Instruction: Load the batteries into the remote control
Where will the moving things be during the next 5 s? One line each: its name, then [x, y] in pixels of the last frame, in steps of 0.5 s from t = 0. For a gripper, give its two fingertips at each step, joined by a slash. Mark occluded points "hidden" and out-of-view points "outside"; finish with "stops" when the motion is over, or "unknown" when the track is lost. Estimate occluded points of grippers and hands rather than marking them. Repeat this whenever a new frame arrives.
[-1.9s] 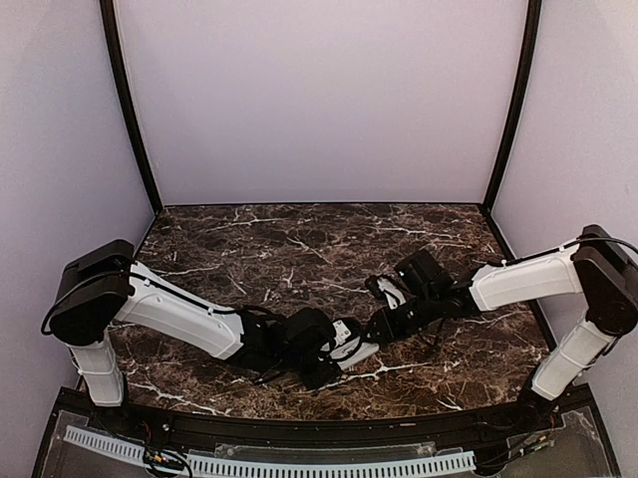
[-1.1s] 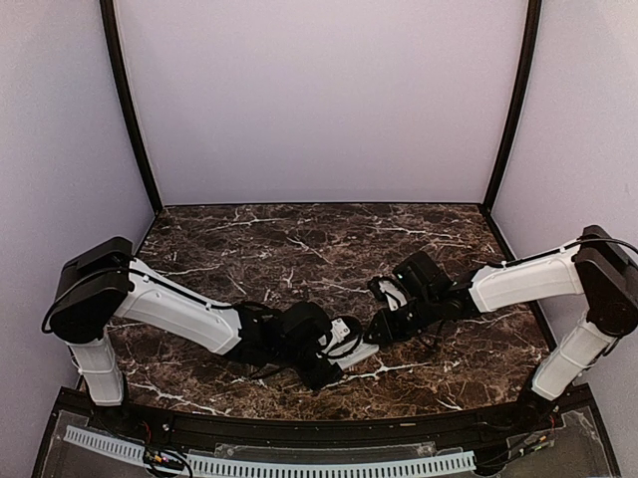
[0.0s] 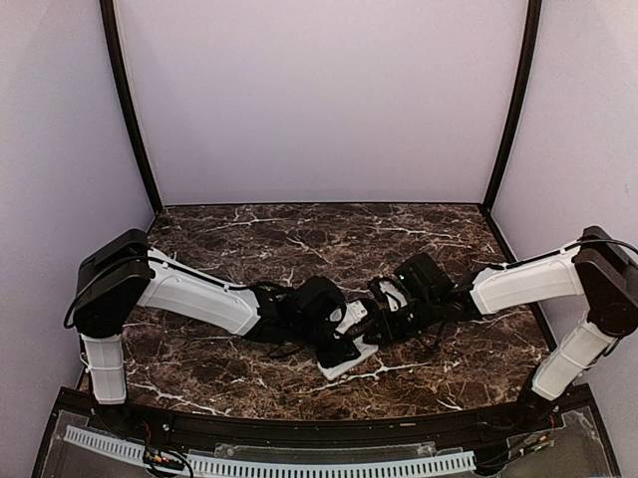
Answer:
robot's left gripper: [351, 345]/[358, 357] [353, 346]/[359, 355] [350, 344]/[358, 358] [316, 358]/[328, 378] stops

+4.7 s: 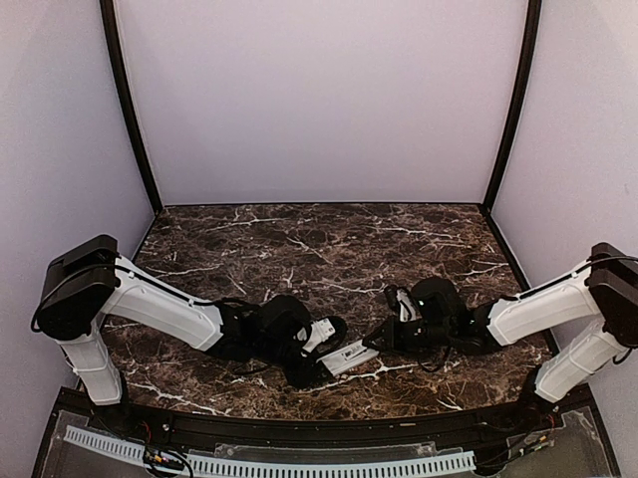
robot's left gripper: [320, 361]/[331, 378] [320, 361]/[331, 378] [321, 361]/[331, 379] [321, 361]/[331, 379] [334, 350]/[345, 369] [347, 351]/[352, 361] [348, 351]/[353, 362] [346, 351]/[354, 366] [350, 350]/[357, 363] [355, 350]/[360, 360] [354, 354]/[357, 362]

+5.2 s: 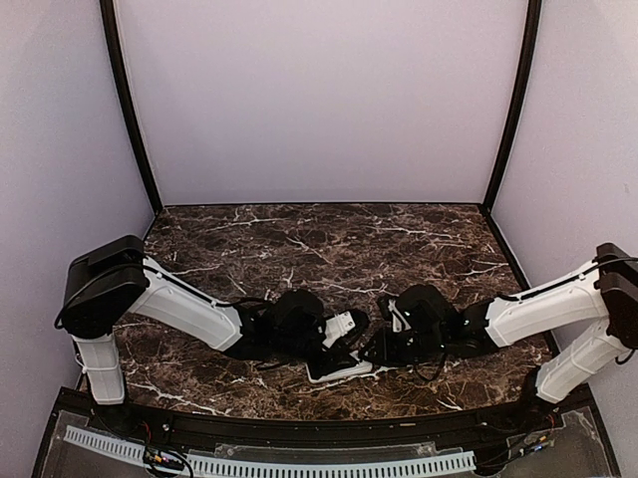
robot's left gripper: [351, 357]/[355, 365] [349, 360]/[352, 368] [349, 361]/[351, 369] [348, 361]/[351, 371] [343, 362]/[346, 374] [339, 360]/[344, 379] [328, 366]/[334, 386] [314, 366]/[321, 388] stops
robot's right gripper: [360, 354]/[368, 355] [369, 356]/[378, 357] [367, 373]/[374, 374] [364, 382]/[366, 382] [363, 379]/[365, 379] [368, 376]/[370, 377] [371, 362]/[374, 362] [357, 343]/[357, 343] [355, 356]/[355, 356] [361, 349]/[361, 349] [361, 364]/[364, 364]

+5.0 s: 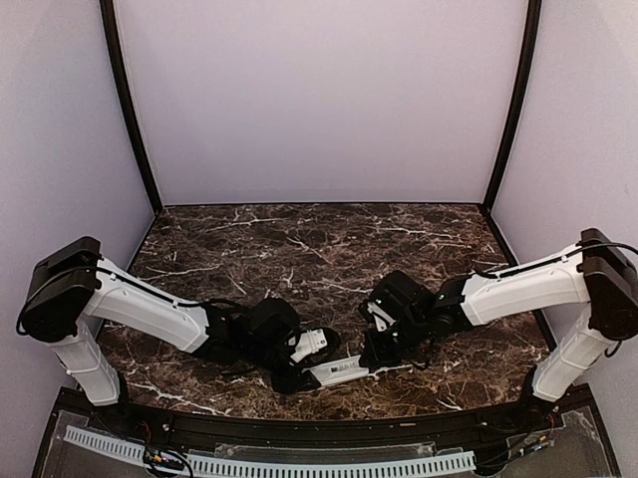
robot's left gripper: [313, 367]/[319, 387] [314, 369]/[320, 389] [315, 370]/[321, 389] [328, 362]/[334, 383] [337, 363]/[341, 376] [347, 362]/[349, 370] [343, 364]/[344, 371] stops

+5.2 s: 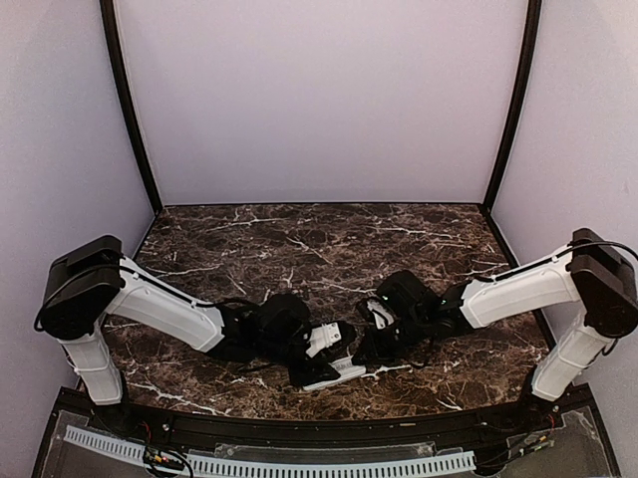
robot's left gripper: [334, 363]/[338, 378] [320, 361]/[328, 387] [325, 364]/[332, 387] stops
robot's right gripper: [353, 362]/[353, 362] [351, 362]/[354, 362] [352, 349]/[362, 348] [354, 359]/[359, 358] [352, 363]/[352, 363] [352, 365]/[352, 365] [351, 364]/[351, 364] [350, 366]/[350, 366] stops

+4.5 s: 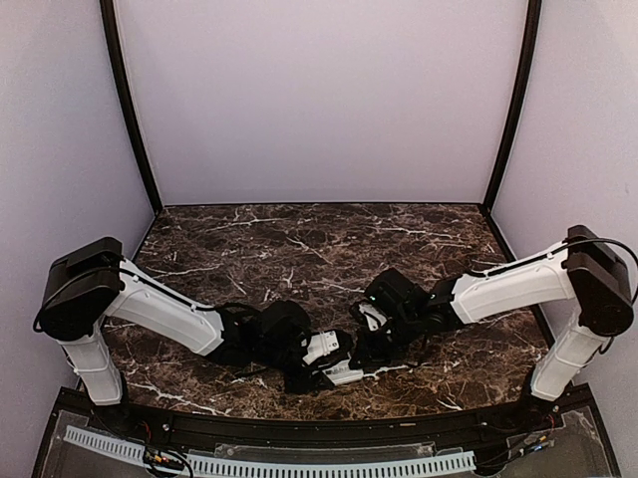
robot's left gripper: [327, 368]/[332, 387] [327, 368]/[332, 387] [327, 368]/[332, 387] [327, 368]/[332, 387] [327, 368]/[332, 387] [327, 368]/[332, 387] [327, 367]/[332, 386] [324, 366]/[331, 389] [327, 368]/[331, 386] [318, 366]/[322, 386] [319, 363]/[319, 386]
robot's right gripper: [350, 367]/[350, 367] [348, 369]/[355, 368] [348, 366]/[353, 365] [349, 361]/[352, 360] [349, 365]/[349, 365] [349, 359]/[349, 359] [387, 302]/[420, 307] [405, 302]/[435, 308] [404, 293]/[431, 299] [401, 287]/[414, 287] [357, 336]/[371, 332]

